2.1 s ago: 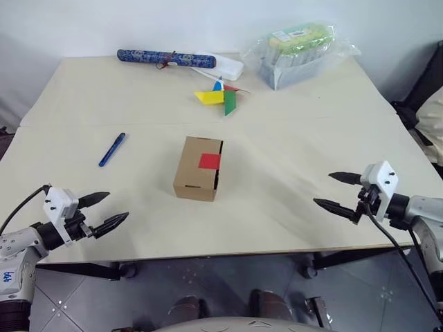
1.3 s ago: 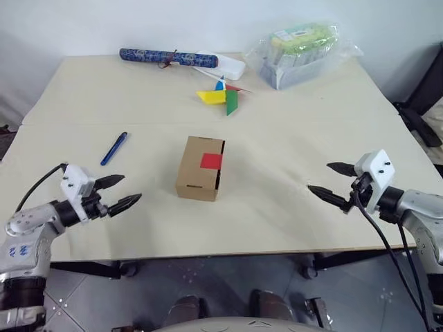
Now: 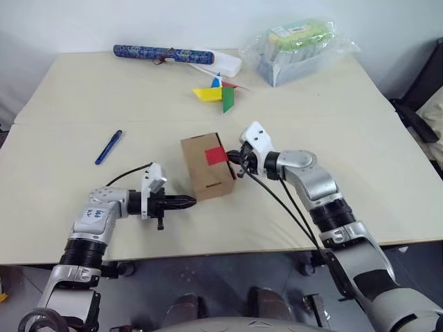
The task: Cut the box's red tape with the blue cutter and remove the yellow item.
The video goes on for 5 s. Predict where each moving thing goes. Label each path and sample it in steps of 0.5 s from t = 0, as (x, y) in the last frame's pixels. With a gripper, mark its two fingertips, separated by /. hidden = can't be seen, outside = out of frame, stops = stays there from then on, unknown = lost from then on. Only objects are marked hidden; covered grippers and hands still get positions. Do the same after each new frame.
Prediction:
cardboard box with red tape: (208, 166) (195, 162) (197, 162) (201, 162) (208, 164) (226, 169) (237, 177) (244, 179) stops
left gripper: (196, 200)/(196, 203) (213, 199)/(213, 201) (183, 174)/(184, 177) (164, 148)/(165, 150) (184, 144)/(185, 146) (201, 148)/(202, 150) (210, 158)/(211, 161) (216, 160)/(217, 163) (217, 159)/(217, 161) (210, 161)/(211, 164) (191, 149)/(195, 154)
right gripper: (226, 153)/(226, 156) (218, 140)/(217, 142) (236, 157)/(236, 159) (243, 182)/(242, 185) (237, 180)/(236, 182) (255, 183)/(255, 186) (267, 189)/(267, 192) (274, 192)/(273, 195) (272, 193)/(271, 196) (277, 195)/(276, 198) (302, 187)/(296, 195)

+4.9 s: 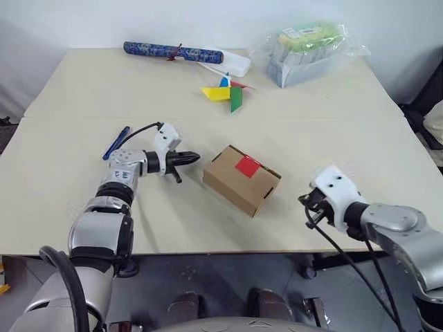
blue cutter: (113, 146) (113, 146) (113, 146) (113, 146) (113, 146) (113, 146) (110, 145) (131, 176) (161, 207) (167, 224) (171, 230)
left gripper: (199, 155)/(200, 158) (156, 124)/(174, 140) (91, 123)/(120, 127) (106, 145)/(132, 150) (109, 145)/(129, 149) (106, 148)/(123, 152) (107, 151)/(111, 153) (125, 180)/(127, 183) (151, 206)/(152, 213) (160, 221)/(160, 228) (166, 226)/(166, 233)
right gripper: (300, 196)/(298, 199) (310, 149)/(291, 179) (282, 139)/(269, 169) (284, 140)/(272, 169) (290, 142)/(278, 172) (291, 142)/(278, 172) (291, 141)/(279, 171) (291, 140)/(280, 170) (229, 184)/(224, 214) (200, 218)/(199, 232) (188, 228)/(188, 232)

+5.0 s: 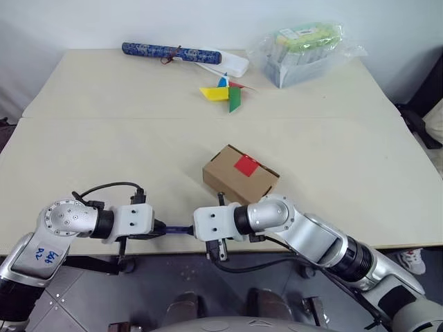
right gripper: (188, 228)/(188, 232) (192, 230)/(193, 234) (190, 230)/(191, 234) (194, 230)/(194, 233) (189, 234)/(190, 238) (184, 238)/(185, 242) (189, 230)/(190, 233) (193, 232)/(193, 235) (190, 233)/(191, 235) (181, 232)/(182, 235) (167, 233)/(168, 236)

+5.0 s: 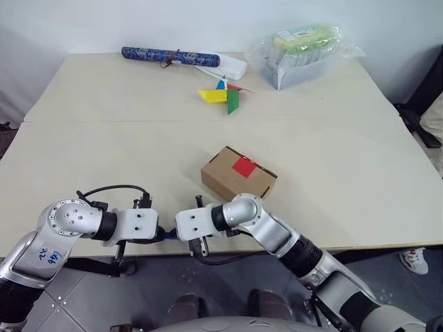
blue cutter: (173, 235) (172, 232) (150, 183) (177, 143) (188, 136) (193, 136) (199, 134) (209, 124) (249, 116) (264, 125) (262, 134)
left gripper: (165, 231)/(165, 239) (167, 229)/(167, 236) (143, 182)/(144, 188) (169, 143)/(171, 150) (180, 134)/(183, 142) (187, 133)/(189, 141) (184, 130)/(189, 142) (151, 118)/(167, 144) (152, 126)/(168, 147) (203, 148)/(206, 154) (217, 163)/(217, 166)
right gripper: (167, 233)/(168, 236) (182, 214)/(182, 216) (239, 133)/(232, 153) (212, 106)/(211, 113) (206, 110)/(206, 114) (205, 123)/(204, 128) (206, 129)/(206, 135) (217, 119)/(216, 124) (260, 112)/(258, 117) (275, 121)/(272, 127) (274, 131)/(270, 138)

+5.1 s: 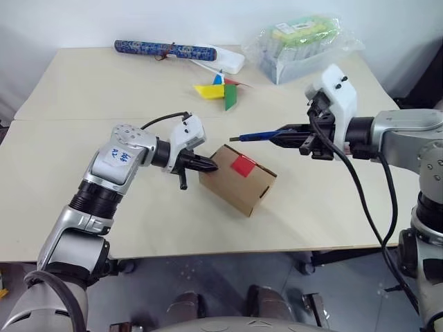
blue cutter: (262, 136) (257, 142) (264, 142) (265, 140) (263, 134) (263, 143) (267, 147) (271, 151) (271, 152) (273, 156) (275, 159)
right gripper: (273, 133)/(269, 140) (267, 139)/(262, 146) (273, 138)/(268, 145) (273, 137)/(269, 143) (273, 131)/(268, 138) (274, 139)/(269, 146) (278, 144)/(273, 151) (282, 148)/(277, 156) (283, 149)/(278, 157) (287, 153)/(282, 161) (290, 156)/(285, 165)

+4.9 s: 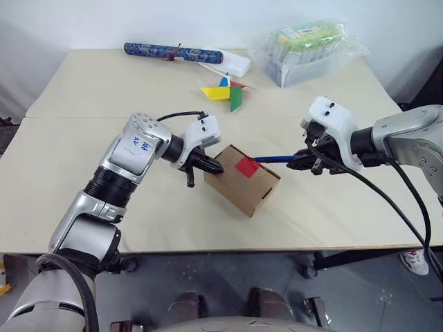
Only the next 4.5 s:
blue cutter: (276, 159) (271, 156) (276, 159) (285, 164) (290, 167) (298, 174) (311, 171) (332, 145) (330, 177) (324, 186)
right gripper: (291, 157)/(286, 165) (287, 154)/(281, 163) (292, 157)/(287, 166) (303, 162)/(298, 172) (308, 165)/(303, 176) (318, 172)/(311, 183) (338, 168)/(329, 180) (354, 150)/(345, 158) (346, 187)/(334, 191) (362, 184)/(336, 194)

